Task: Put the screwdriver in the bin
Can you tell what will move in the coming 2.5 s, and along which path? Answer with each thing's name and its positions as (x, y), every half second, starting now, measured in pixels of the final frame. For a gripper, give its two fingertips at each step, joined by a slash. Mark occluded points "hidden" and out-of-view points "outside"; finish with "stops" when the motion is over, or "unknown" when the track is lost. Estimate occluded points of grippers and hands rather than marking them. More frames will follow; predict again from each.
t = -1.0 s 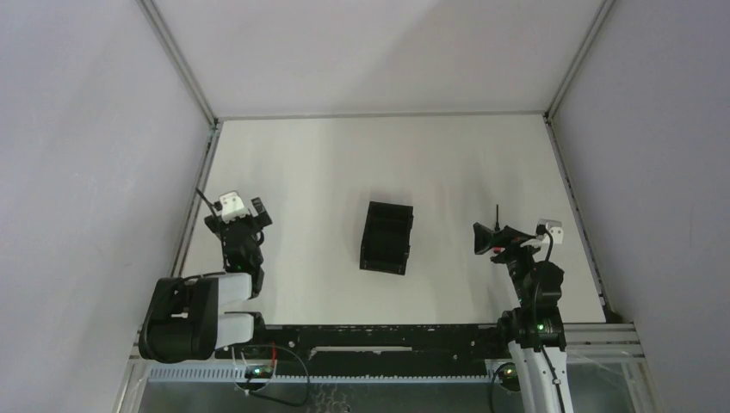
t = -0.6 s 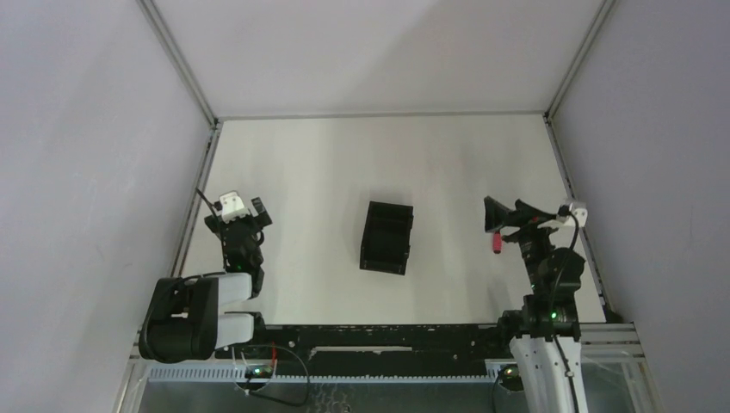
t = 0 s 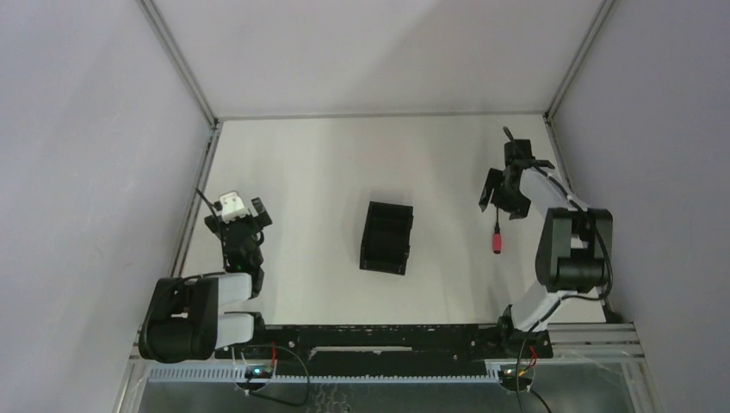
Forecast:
red-handled screwdriver: (497, 232) (494, 230) (488, 204) (389, 207) (386, 239) (386, 243)
right gripper: (482, 210)/(511, 219) (492, 228)/(497, 229) (485, 201)/(492, 202) (385, 206)/(392, 205) (382, 235)/(389, 234) (372, 220)/(393, 222)

